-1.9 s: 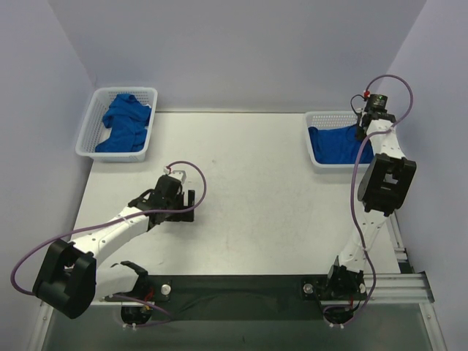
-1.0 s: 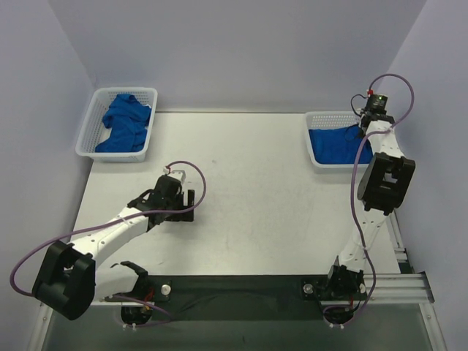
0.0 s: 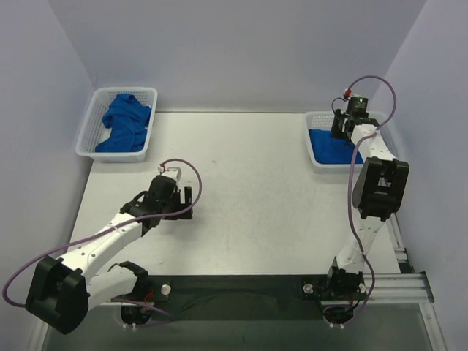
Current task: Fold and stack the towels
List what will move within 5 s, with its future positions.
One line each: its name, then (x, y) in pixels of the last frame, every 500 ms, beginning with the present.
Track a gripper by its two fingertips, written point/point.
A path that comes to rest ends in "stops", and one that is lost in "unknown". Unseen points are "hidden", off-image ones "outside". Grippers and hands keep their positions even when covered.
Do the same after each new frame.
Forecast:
blue towel with white tag: (126, 121) (126, 121) (126, 121) (125, 120) (122, 115) (118, 109) (114, 105) (131, 110) (215, 118) (225, 189) (223, 206)
robot's left gripper: (169, 210)/(192, 210) (166, 209)/(189, 208) (166, 197)/(190, 195) (125, 141)/(147, 130) (118, 137)/(136, 129) (115, 123)/(115, 123) (70, 59)/(70, 59) (129, 40)/(129, 40) (174, 61)/(174, 61) (178, 226)/(186, 223) (192, 190)/(215, 193)
robot's right gripper: (331, 134)/(334, 134) (310, 145)/(311, 145) (312, 128)/(325, 132) (313, 145)/(335, 148) (305, 178)/(327, 179) (307, 181)/(330, 182) (306, 181)/(329, 181) (307, 181)/(329, 181) (306, 182)/(329, 181) (296, 188)/(316, 187) (287, 193)/(302, 194)

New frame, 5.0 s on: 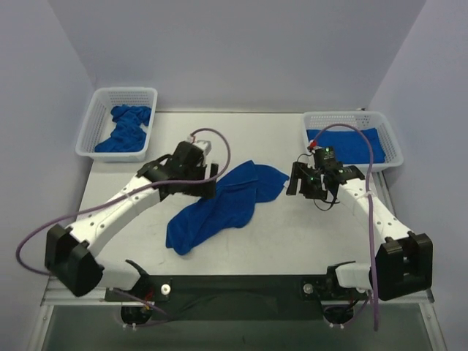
robot's left gripper: (192, 190)/(215, 193) (245, 169)/(263, 178) (253, 172)/(263, 177) (253, 173)/(262, 178) (254, 173)/(259, 176) (251, 174)/(260, 179) (254, 174)/(255, 175) (233, 160)/(234, 161) (223, 161)/(224, 162) stops
robot's right gripper: (287, 193)/(302, 194) (291, 195)/(308, 197) (293, 200)/(310, 203) (293, 201)/(310, 203) (293, 201)/(310, 203) (293, 201)/(310, 203) (293, 201)/(310, 203) (279, 180)/(294, 182) (275, 171)/(286, 171) (276, 172)/(288, 172) (278, 173)/(283, 173)

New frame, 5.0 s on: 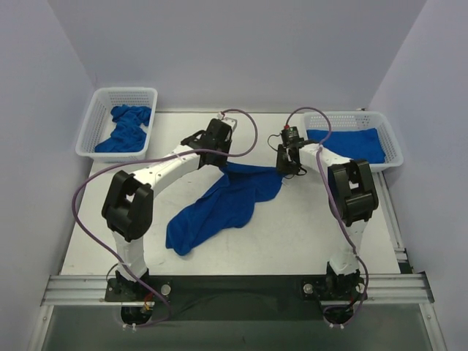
blue towel with white tag: (224, 205) (225, 200) (253, 128) (247, 114) (248, 157) (245, 163) (241, 168) (242, 178) (243, 187) (243, 193) (243, 193)
robot's left gripper: (221, 160)/(223, 161) (215, 152)/(216, 153) (201, 69)/(202, 70) (182, 71)/(184, 72) (169, 84)/(170, 85) (191, 101)/(193, 101) (195, 109)/(197, 109) (201, 147)/(202, 147) (200, 148)/(201, 148) (201, 192)/(202, 192) (204, 200)/(205, 199)
robot's right gripper: (278, 173)/(283, 173) (282, 167)/(282, 167) (304, 73)/(305, 73) (317, 74)/(317, 74) (324, 87)/(324, 87) (281, 94)/(281, 94) (275, 111)/(275, 111) (277, 148)/(277, 148) (283, 145)/(284, 145) (278, 189)/(278, 189) (278, 196)/(278, 196)

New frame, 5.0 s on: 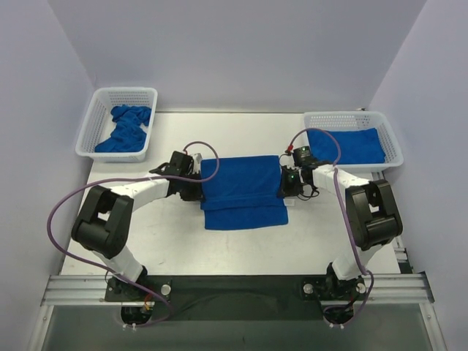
robot's left gripper: (203, 200)/(205, 199) (203, 191)/(204, 191) (205, 203)/(206, 203) (206, 212)/(207, 212) (200, 222)/(208, 222) (193, 217)/(211, 219) (201, 211)/(215, 221) (206, 213)/(214, 219) (206, 215)/(213, 221) (209, 219)/(211, 220) (211, 213)/(211, 213)
robot's right gripper: (278, 196)/(278, 196) (281, 188)/(281, 188) (283, 199)/(284, 199) (283, 208)/(285, 208) (283, 215)/(288, 216) (283, 218)/(295, 218) (280, 217)/(292, 214) (276, 219)/(286, 215) (276, 222)/(283, 219) (278, 221)/(282, 219) (277, 218)/(278, 218)

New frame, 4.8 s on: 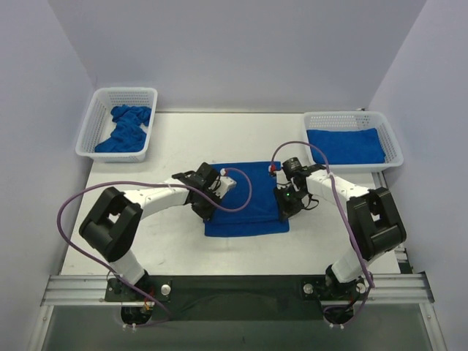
blue towel with white tag: (245, 199) (242, 182) (242, 179) (242, 181) (242, 183) (241, 184) (239, 186) (237, 188) stops
robot's left gripper: (210, 219)/(210, 219) (207, 194)/(207, 194) (206, 183)/(206, 183) (205, 175)/(205, 175) (205, 204)/(205, 204) (204, 204)/(204, 204) (202, 194)/(202, 194) (196, 207)/(199, 208) (185, 202)/(201, 207) (200, 197)/(207, 197) (196, 214)/(201, 215)
robot's right gripper: (279, 220)/(279, 220) (274, 204)/(274, 204) (276, 186)/(276, 186) (279, 181)/(279, 180) (277, 206)/(277, 206) (276, 207)/(277, 207) (275, 207)/(275, 207) (268, 221)/(274, 219) (266, 230)/(273, 227) (265, 210)/(268, 209) (263, 228)/(266, 227)

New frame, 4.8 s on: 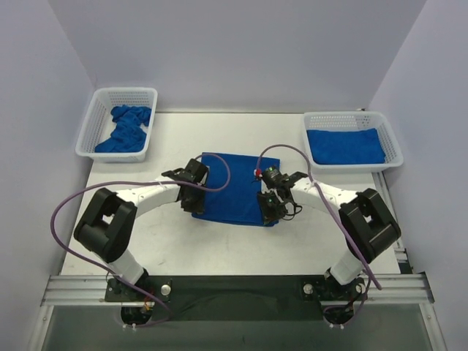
blue towel with white tag: (237, 189) (233, 192) (230, 196) (226, 211) (224, 215) (224, 213) (222, 211) stops
robot's left gripper: (197, 212)/(202, 213) (189, 216)/(203, 217) (192, 221)/(196, 221) (193, 243)/(203, 243) (187, 201)/(203, 198) (188, 184)/(192, 183) (176, 178)/(197, 173) (166, 183)/(185, 180) (172, 177)/(185, 175) (176, 176)/(185, 174) (179, 176)/(184, 175)
robot's right gripper: (263, 224)/(265, 223) (264, 226)/(267, 225) (261, 226)/(264, 225) (271, 235)/(274, 235) (265, 180)/(270, 180) (258, 180)/(260, 180) (264, 171)/(271, 172) (257, 168)/(266, 166) (252, 173)/(260, 172) (247, 172)/(255, 171) (249, 172)/(254, 171)

